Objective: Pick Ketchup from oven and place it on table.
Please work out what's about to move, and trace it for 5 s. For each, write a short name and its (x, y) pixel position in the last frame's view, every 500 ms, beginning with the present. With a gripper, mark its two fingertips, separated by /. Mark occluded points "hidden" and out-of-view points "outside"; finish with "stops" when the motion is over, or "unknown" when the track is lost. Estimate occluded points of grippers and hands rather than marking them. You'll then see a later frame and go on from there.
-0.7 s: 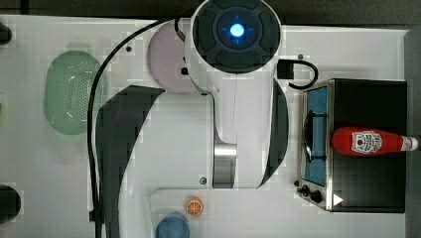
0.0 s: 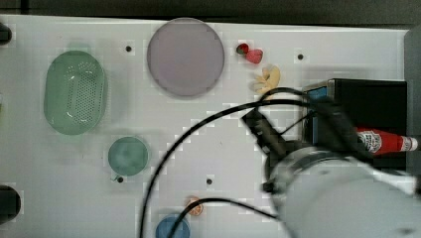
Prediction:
red ketchup bottle: (372, 141) (372, 141) (372, 141) (372, 141) hidden hidden (385, 142) (359, 95) hidden hidden hidden
gripper: (288, 168)/(257, 125) (348, 170)/(334, 127) (389, 169)/(385, 129) (379, 162)/(380, 126) (358, 164)/(357, 132) (361, 158)/(362, 133) (371, 156)/(369, 130) (360, 131)/(351, 100) (259, 99)/(238, 73) (217, 119)/(199, 101) (229, 140)/(215, 124)

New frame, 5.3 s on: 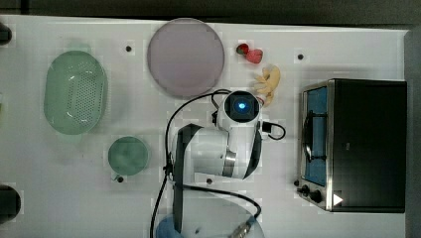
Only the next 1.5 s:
red ketchup bottle: (235, 120) (235, 131) (240, 135) hidden
gripper: (235, 144)/(222, 128) (229, 151)/(211, 131) (220, 107)/(195, 82) (236, 101)/(202, 64)

